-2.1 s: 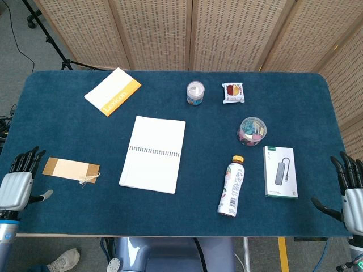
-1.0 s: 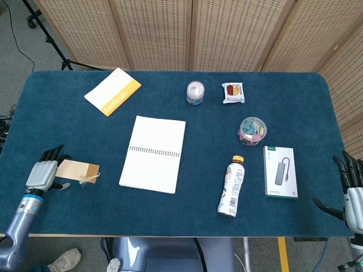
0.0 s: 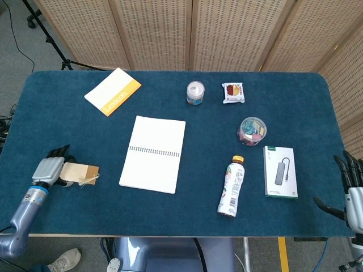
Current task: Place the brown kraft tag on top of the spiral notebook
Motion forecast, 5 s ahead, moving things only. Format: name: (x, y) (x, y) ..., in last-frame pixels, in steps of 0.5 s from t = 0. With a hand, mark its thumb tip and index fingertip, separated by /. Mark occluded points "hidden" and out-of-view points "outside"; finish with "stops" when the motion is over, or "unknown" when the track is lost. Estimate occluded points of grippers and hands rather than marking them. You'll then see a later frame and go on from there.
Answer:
brown kraft tag: (71, 172) (73, 169) (105, 160) (138, 159) (152, 162) (154, 164) (153, 164) (153, 163) (153, 159) stops
left robot hand: (72, 182)/(75, 162) (73, 180)/(76, 159) (105, 171)/(110, 149) (136, 169)/(142, 148) (152, 173)/(157, 153) (154, 175)/(158, 155) (153, 175)/(157, 155) (154, 173)/(158, 153) (155, 170)/(158, 149) (152, 168)/(155, 146) (144, 179)/(151, 156)
right robot hand: (314, 198)/(334, 156) (314, 198)/(335, 156) (316, 198)/(338, 156) (317, 197)/(340, 155) (319, 197)/(344, 154) stops

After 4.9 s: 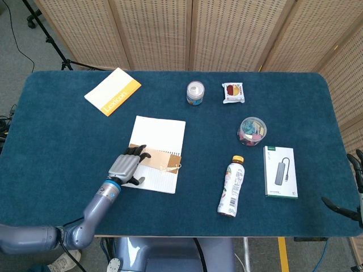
left robot hand: (144, 178)/(150, 156) (144, 187)/(153, 155) (144, 191)/(153, 156) (146, 191)/(152, 158) (147, 192)/(153, 158) (148, 193)/(153, 160) (147, 194)/(153, 160) (145, 194)/(152, 161) (145, 195)/(152, 162) (144, 196)/(152, 163) (142, 197)/(151, 164)

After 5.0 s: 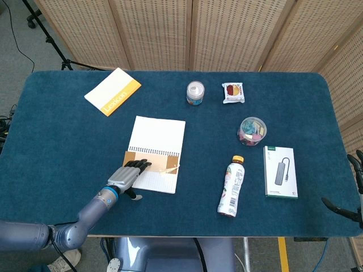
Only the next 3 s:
left robot hand: (142, 197)/(151, 164) (141, 196)/(151, 162) (140, 193)/(150, 159) (130, 206)/(142, 171) (129, 204)/(140, 169) (129, 203)/(140, 168) (129, 201)/(140, 167)

